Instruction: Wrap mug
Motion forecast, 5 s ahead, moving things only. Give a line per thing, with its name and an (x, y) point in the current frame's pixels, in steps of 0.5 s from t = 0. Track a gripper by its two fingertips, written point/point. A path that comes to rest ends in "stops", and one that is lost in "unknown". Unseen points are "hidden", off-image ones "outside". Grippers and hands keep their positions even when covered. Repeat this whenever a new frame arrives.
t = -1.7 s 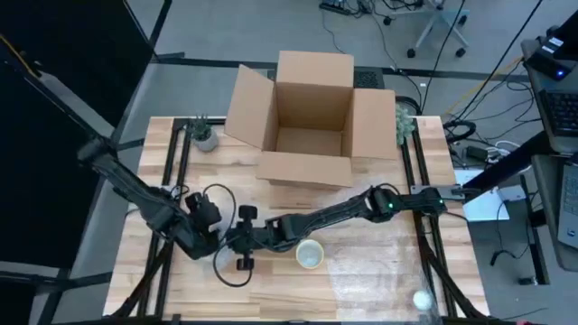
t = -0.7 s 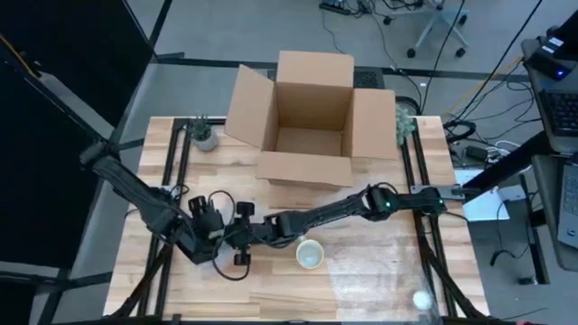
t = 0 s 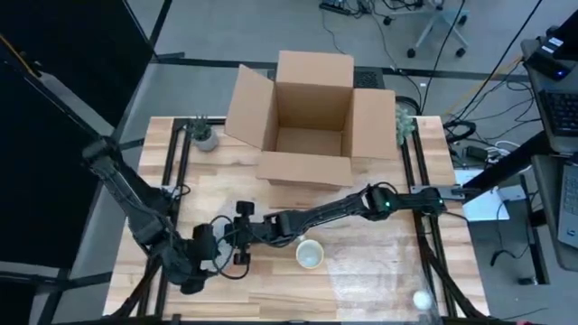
bubble wrap sheet: (219, 237) (220, 235) (223, 232) (226, 230) (228, 228) (230, 227) (230, 229) (234, 237) (236, 241) stops
left gripper: (219, 251)/(219, 274) (224, 246)/(225, 264) (224, 245)/(225, 260) (225, 246)/(225, 261) (225, 246)/(225, 262) stops
right gripper: (226, 232)/(226, 237) (226, 232)/(226, 237) (224, 228)/(224, 235) (226, 229)/(226, 239) (232, 223)/(232, 236) (237, 207)/(235, 221) (235, 204)/(233, 212) (236, 226)/(234, 231) (233, 233)/(233, 238) (230, 236)/(230, 240) (229, 237)/(229, 241)

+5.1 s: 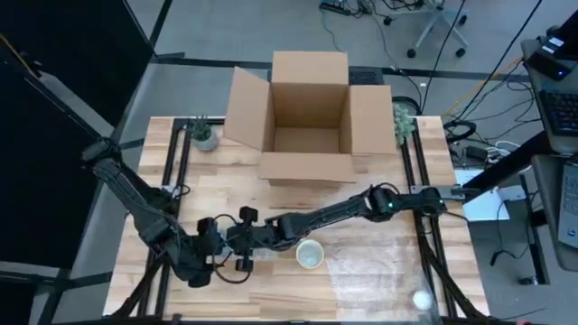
bubble wrap sheet: (238, 244) (238, 244) (238, 244) (233, 247) (229, 251) (228, 253) stops
left gripper: (225, 246)/(225, 265) (227, 226)/(228, 249) (238, 223)/(236, 244) (232, 231)/(231, 245) (228, 237)/(228, 245) (229, 242)/(228, 248) (229, 244)/(228, 250) (229, 244)/(228, 250) (229, 243)/(228, 251) (226, 236)/(226, 252) (219, 217)/(223, 237)
right gripper: (229, 237)/(229, 241) (229, 237)/(229, 241) (229, 237)/(229, 241) (229, 238)/(229, 243) (229, 237)/(229, 245) (234, 228)/(234, 244) (243, 223)/(242, 239) (235, 235)/(235, 248) (231, 245)/(231, 253) stops

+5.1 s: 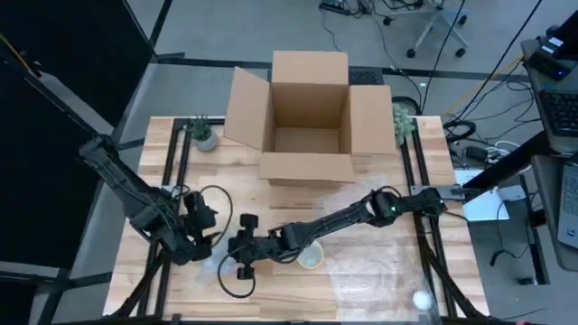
left gripper: (218, 212)/(222, 233) (222, 228)/(226, 246) (223, 229)/(226, 246) (224, 229)/(227, 248) (226, 230)/(228, 248) (226, 230)/(228, 247) (227, 231)/(228, 248) (227, 231)/(228, 248) (226, 231)/(227, 250) (223, 234)/(225, 251) (227, 238)/(228, 248)
right gripper: (231, 246)/(231, 252) (231, 246)/(231, 252) (226, 248)/(226, 254) (228, 248)/(228, 254) (228, 247)/(228, 255) (241, 233)/(241, 248) (237, 238)/(238, 253) (230, 246)/(231, 256) stops

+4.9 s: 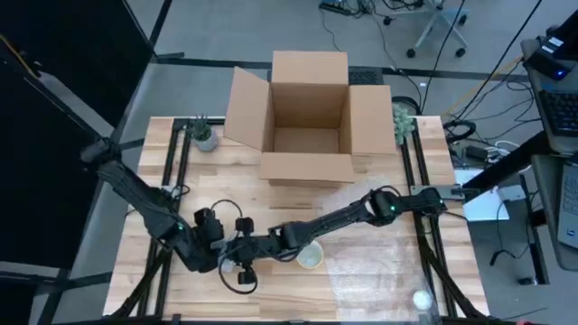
left gripper: (227, 237)/(228, 248) (227, 238)/(228, 248) (225, 237)/(225, 248) (219, 234)/(220, 251) (216, 235)/(218, 250) (215, 236)/(218, 250) (215, 232)/(219, 247) (217, 231)/(220, 245) (219, 234)/(221, 247) stops
right gripper: (228, 249)/(228, 255) (227, 245)/(228, 254) (226, 243)/(228, 253) (226, 243)/(227, 250) (226, 243)/(227, 250) (224, 240)/(225, 246) (222, 238)/(223, 244) (222, 238)/(223, 244) (224, 237)/(225, 245) (225, 237)/(226, 249) (224, 240)/(225, 252)

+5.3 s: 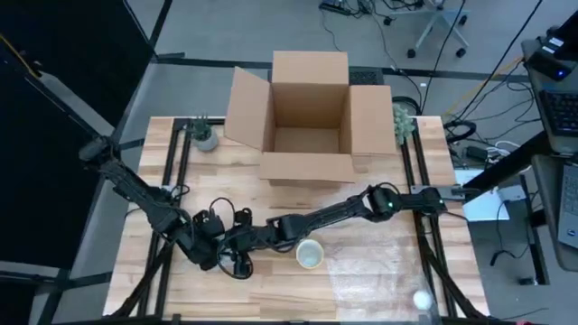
red-patterned mug: (224, 255) (225, 254) (223, 243) (249, 145) (280, 137) (310, 129) hidden hidden hidden (297, 154) (297, 154)
bubble wrap sheet: (224, 252) (226, 248) (222, 234) (240, 137) (276, 130) (312, 124) (307, 139) (303, 152) stops
left gripper: (225, 239)/(225, 244) (221, 243)/(221, 247) (202, 228)/(202, 234) (223, 144)/(224, 149) (265, 133)/(265, 138) (306, 122)/(306, 127) (307, 136)/(307, 142) (309, 144)/(308, 154) (314, 130)/(309, 152) (304, 115)/(300, 140) (266, 142)/(264, 166)
right gripper: (225, 239)/(226, 252) (247, 246)/(250, 265) (279, 269)/(275, 290) (303, 284)/(297, 305) (319, 288)/(312, 305) (335, 292)/(327, 304) (334, 290)/(325, 303) (332, 289)/(324, 302) (332, 289)/(324, 301) (331, 286)/(323, 299) (325, 276)/(317, 289)

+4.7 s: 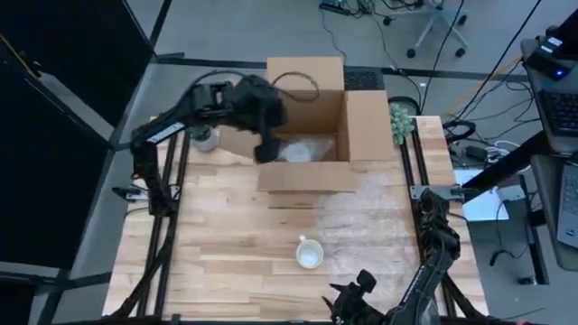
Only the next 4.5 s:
yellow-rimmed white mug: (310, 254) (310, 254) (310, 254) (310, 254) (310, 254) (310, 254) (310, 253) (315, 253) (324, 257) hidden
left gripper: (289, 114)/(285, 139) (250, 162)/(249, 184) (240, 209)/(238, 229) (252, 220)/(250, 239) (258, 226)/(255, 245) (260, 227)/(258, 245) (261, 226)/(259, 244) (266, 223)/(266, 242) (277, 233)/(277, 251) (285, 238)/(284, 256)
right gripper: (329, 283)/(322, 297) (322, 272)/(314, 283) (308, 263)/(299, 281) (308, 250)/(300, 266) (314, 248)/(307, 262) (316, 246)/(307, 257) (311, 247)/(304, 254) (313, 248)/(310, 253) (326, 251)/(322, 255) (340, 246)/(336, 251)

